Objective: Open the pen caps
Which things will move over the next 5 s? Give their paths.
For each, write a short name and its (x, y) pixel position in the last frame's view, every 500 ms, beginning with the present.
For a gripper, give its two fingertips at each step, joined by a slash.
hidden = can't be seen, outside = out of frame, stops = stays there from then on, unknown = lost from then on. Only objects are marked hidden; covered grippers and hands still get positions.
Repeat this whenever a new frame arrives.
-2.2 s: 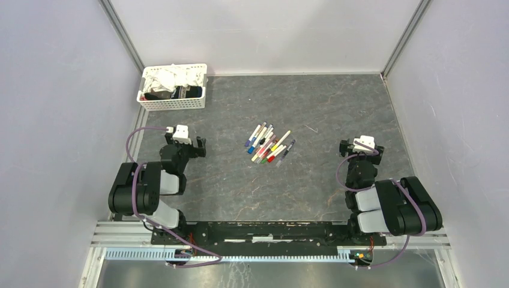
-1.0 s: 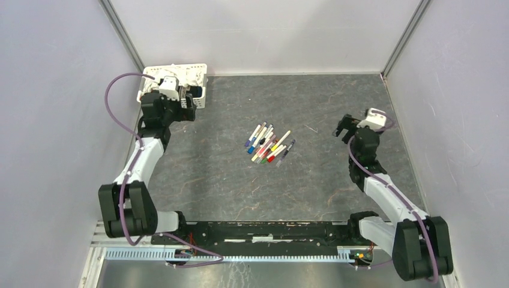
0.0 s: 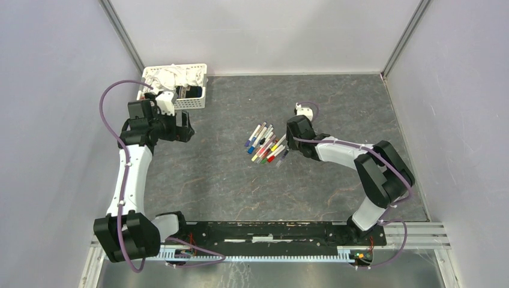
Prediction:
dark purple pen: (287, 151) (287, 151) (294, 161) (289, 158) (274, 148) (266, 137) (266, 134) (265, 136) hidden hidden hidden
clear pen cap: (279, 162) (279, 162) (294, 172) (288, 169) (272, 162) (261, 154) (260, 151) hidden hidden hidden hidden
robot's left gripper: (172, 128)/(193, 131) (175, 129)/(194, 134) (184, 130)/(202, 137) (211, 136)/(226, 146) (228, 136)/(241, 147) (246, 145)/(257, 156) (256, 153)/(264, 162) (255, 152)/(256, 153) (230, 161)/(230, 162) (225, 164)/(225, 165) (226, 164)/(226, 165)
robot's right gripper: (289, 141)/(299, 142) (290, 144)/(297, 144) (295, 148)/(295, 148) (291, 142)/(291, 142) (276, 132)/(276, 132) (270, 124)/(270, 124) (269, 122)/(269, 122) (269, 123)/(270, 123) (268, 135)/(279, 129) (247, 157)/(253, 150) (237, 167)/(240, 162)

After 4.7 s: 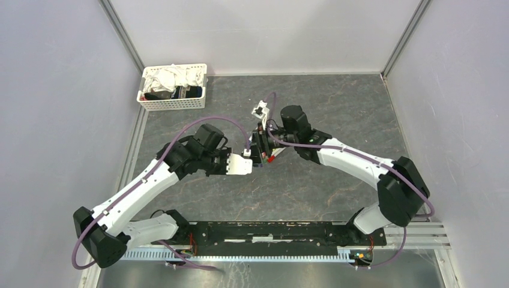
dark purple pen: hidden hidden hidden (275, 182) hidden hidden hidden (315, 167) stops
robot's left gripper: (227, 165)/(227, 166) (226, 163)/(226, 164) (224, 162)/(224, 163) (202, 149)/(202, 150) (209, 152)/(209, 153) (213, 158)/(213, 159) (208, 158)/(215, 168) (212, 135)/(224, 150) (226, 135)/(238, 146) (239, 127)/(249, 137) (243, 133)/(251, 140)
robot's right gripper: (240, 161)/(244, 154) (237, 168)/(239, 163) (239, 169)/(239, 169) (267, 186)/(267, 186) (287, 167)/(287, 167) (313, 159)/(313, 159) (314, 163)/(315, 163) (312, 164)/(315, 163) (305, 147)/(314, 145) (305, 145)/(309, 145) (305, 150)/(308, 150)

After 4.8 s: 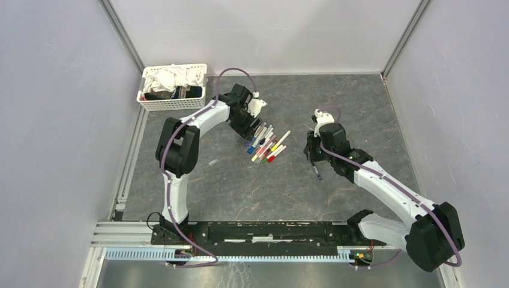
indigo marker cap: (247, 143) (243, 141) (240, 141) (236, 145) hidden hidden hidden hidden hidden hidden hidden
robot's left gripper: (242, 132)/(252, 140) (242, 135)/(249, 141) (244, 137)/(245, 138) (239, 139)/(239, 139) (233, 158)/(233, 158) (235, 165)/(235, 165) (235, 164)/(235, 164) (235, 160)/(232, 172) (235, 165)/(235, 167) (241, 152)/(240, 153) (206, 143)/(206, 143)
robot's right gripper: (305, 150)/(308, 150) (306, 149)/(308, 149) (304, 151)/(304, 151) (293, 148)/(295, 147) (264, 147)/(270, 143) (247, 162)/(251, 157) (243, 171)/(244, 170) (245, 172)/(246, 172) (247, 172)/(247, 172) (255, 162)/(255, 162) (271, 167)/(271, 167)

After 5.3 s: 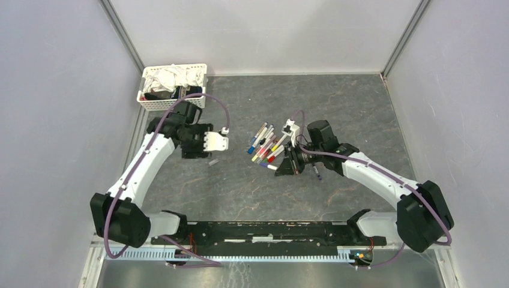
white marker with indigo end: (275, 169) hidden hidden hidden hidden (291, 161) hidden hidden (332, 165) stops
indigo marker cap: (263, 164) hidden hidden hidden hidden hidden hidden hidden (216, 165) stops
robot's left gripper: (199, 137)/(197, 154) (230, 150)/(226, 174) (237, 155)/(234, 171) (236, 160)/(236, 161) (190, 146)/(190, 146) (206, 146)/(206, 147) (219, 159)/(220, 159) (218, 161)/(219, 166) (217, 155)/(222, 166) (216, 122)/(228, 140) (211, 123)/(226, 139)
robot's right gripper: (275, 174)/(275, 173) (251, 165)/(251, 165) (245, 165)/(245, 165) (246, 167)/(246, 167) (272, 182)/(272, 181) (300, 156)/(301, 156) (329, 159)/(330, 159) (331, 162)/(332, 162) (330, 163)/(332, 163) (328, 157)/(333, 157) (295, 134)/(302, 133)

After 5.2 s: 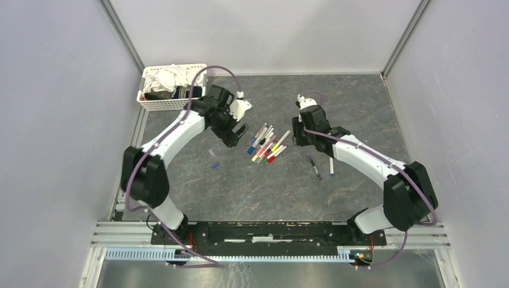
white marker with grey-blue cap: (258, 133) (258, 133) (258, 133) (258, 133) (259, 132) (259, 131) (255, 124) (247, 111) hidden hidden hidden
robot's left gripper: (223, 129)/(236, 144) (238, 127)/(250, 140) (241, 133)/(251, 145) (242, 133)/(251, 143) (244, 125)/(255, 137) (248, 130)/(255, 138) (249, 137)/(251, 139) (238, 117)/(239, 119) (230, 160)/(230, 163) (236, 165)/(235, 167) (235, 164)/(234, 166)
robot's right gripper: (294, 138)/(299, 137) (304, 149)/(306, 149) (306, 150)/(306, 150) (306, 152)/(306, 152) (307, 153)/(307, 153) (309, 153)/(309, 153) (307, 153)/(307, 153) (299, 150)/(300, 150) (268, 153)/(273, 149) (249, 165)/(253, 160) (243, 173)/(245, 170)

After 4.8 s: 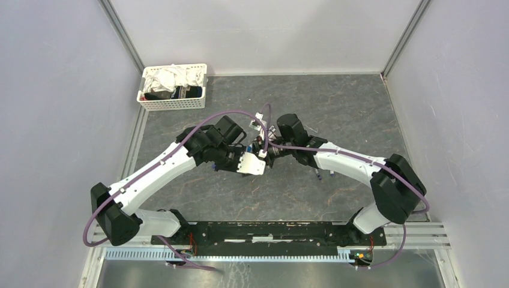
white marker with grey-blue cap: hidden hidden hidden hidden hidden hidden (256, 158) (260, 166) (265, 174) hidden hidden
robot's left gripper: (235, 164)/(235, 167) (234, 165)/(233, 168) (235, 157)/(230, 177) (237, 164)/(234, 173) (236, 168)/(235, 169) (234, 166)/(234, 167) (242, 154)/(241, 156) (177, 146)/(177, 146) (230, 155)/(225, 174) (238, 163)/(236, 170) (237, 166)/(236, 168)
robot's right gripper: (243, 174)/(246, 169) (244, 172)/(244, 172) (250, 176)/(250, 176) (249, 173)/(249, 173) (243, 175)/(245, 172) (240, 174)/(240, 174) (250, 164)/(250, 164) (282, 194)/(282, 194) (255, 179)/(255, 178) (241, 175)/(241, 175) (246, 177)/(246, 177)

